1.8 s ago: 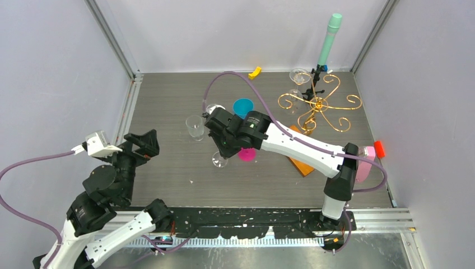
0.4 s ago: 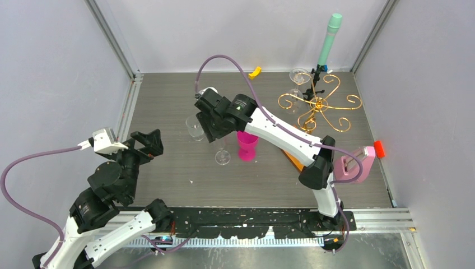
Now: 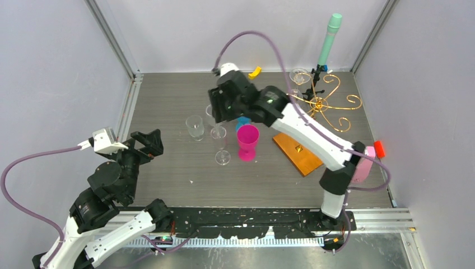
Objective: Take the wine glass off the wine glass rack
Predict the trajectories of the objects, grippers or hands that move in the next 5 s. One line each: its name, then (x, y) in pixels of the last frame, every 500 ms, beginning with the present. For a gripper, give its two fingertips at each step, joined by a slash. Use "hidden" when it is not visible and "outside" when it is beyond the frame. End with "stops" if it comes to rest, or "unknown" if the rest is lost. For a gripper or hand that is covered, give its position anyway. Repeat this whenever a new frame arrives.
clear wine glass: (296, 93) (296, 93) (296, 93) (296, 93) (297, 93) (300, 91) (304, 88) (309, 85) (302, 87) (285, 85) (259, 77)
robot's left gripper: (134, 137)/(158, 129) (137, 136)/(161, 128) (140, 135)/(164, 128) (139, 135)/(163, 128) (138, 136)/(162, 128) (138, 136)/(162, 128) (138, 136)/(162, 128) (138, 136)/(162, 128) (138, 136)/(162, 128) (140, 136)/(164, 129) (153, 133)/(178, 129)
robot's right gripper: (215, 114)/(228, 109) (291, 58)/(307, 62) (310, 65)/(320, 71) (304, 73)/(312, 79) (301, 74)/(306, 78) (305, 72)/(307, 74) (305, 72)/(305, 72) (312, 68)/(312, 69) (307, 70)/(308, 71) (293, 67)/(293, 68) (271, 57)/(271, 57)

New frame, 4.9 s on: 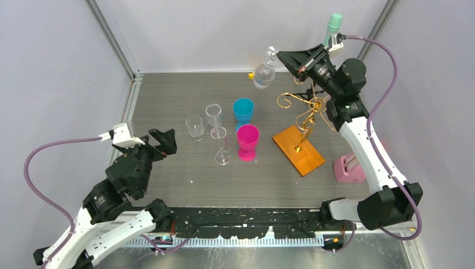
clear wine glass: (266, 71) (219, 113) (192, 133) (186, 136) (181, 140) (178, 135) (179, 130) (169, 126) (166, 126) stops
robot's left gripper: (149, 135)/(173, 129) (174, 124)/(199, 134) (182, 120)/(200, 130) (189, 121)/(202, 128) (196, 124)/(197, 125) (190, 120)/(192, 121) (173, 108)/(175, 107) (160, 105)/(161, 104) (155, 104)/(156, 103) (155, 106)/(155, 105) (156, 114)/(157, 108)
robot's right gripper: (277, 55)/(277, 55) (219, 94)/(219, 94) (197, 112)/(197, 112) (190, 114)/(190, 115) (188, 118)/(188, 118) (191, 109)/(194, 119) (201, 125)/(208, 129) (192, 138)/(199, 139) (188, 132)/(189, 133) (182, 132)/(182, 132) (180, 131)/(181, 131)

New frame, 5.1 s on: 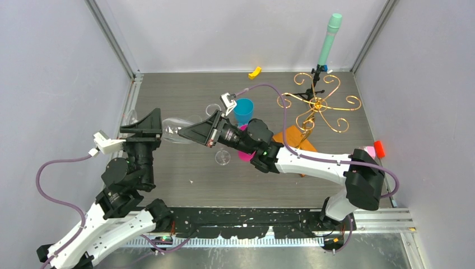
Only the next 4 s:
clear wine glass: (165, 127) (167, 123) (184, 132) (192, 140) (199, 148) (197, 147) stops
robot's left gripper: (155, 116)/(158, 108) (153, 123)/(159, 110) (146, 131)/(164, 122) (124, 136)/(148, 127) (117, 140)/(140, 130) (120, 141)/(144, 133) (121, 141)/(145, 134) (117, 143)/(140, 137) (117, 146)/(141, 139)
robot's right gripper: (180, 131)/(180, 131) (179, 127)/(180, 127) (188, 134)/(190, 133) (189, 148)/(191, 147) (196, 155)/(198, 155) (194, 154)/(196, 152) (187, 149)/(195, 146) (185, 136)/(195, 131) (240, 107)/(266, 99)

